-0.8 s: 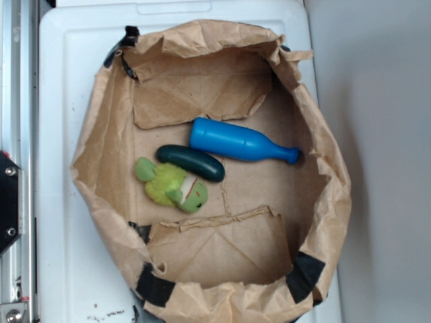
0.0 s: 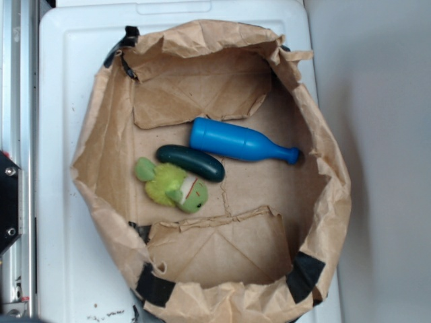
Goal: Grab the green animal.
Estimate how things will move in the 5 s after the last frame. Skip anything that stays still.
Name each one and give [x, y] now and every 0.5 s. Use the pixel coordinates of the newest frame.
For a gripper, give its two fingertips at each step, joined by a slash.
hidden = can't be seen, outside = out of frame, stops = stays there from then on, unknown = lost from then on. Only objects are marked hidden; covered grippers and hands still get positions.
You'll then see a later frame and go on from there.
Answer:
green plush animal: [172, 186] [172, 186] [172, 186] [172, 186] [172, 186] [172, 186] [172, 186] [173, 185] [178, 182] [182, 180] [183, 178]
dark green toy cucumber: [191, 162] [191, 162] [191, 162] [191, 162] [191, 162] [191, 162] [191, 162] [191, 162] [202, 160] [209, 160] [211, 161]
black robot gripper: outside outside [210, 168]/[259, 168] [211, 168]/[259, 168] [216, 155]/[262, 157] [185, 157]/[228, 160] [156, 169]/[197, 173] [142, 177]/[180, 181] [141, 182]/[176, 187] [149, 182]/[186, 182] [163, 178]/[205, 172]

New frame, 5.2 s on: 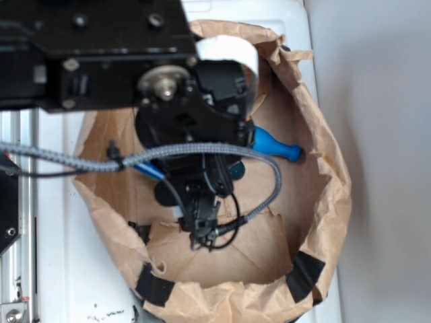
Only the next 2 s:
green plush animal: [183, 178] [183, 178] [182, 179] [181, 178] [172, 186]
dark green toy cucumber: [211, 161] [211, 161] [211, 161] [214, 160] [211, 170]
black robot gripper: [172, 175]/[215, 168] [168, 174]/[208, 171] [156, 176]/[193, 178] [160, 180]/[188, 182] [153, 184]/[178, 189]

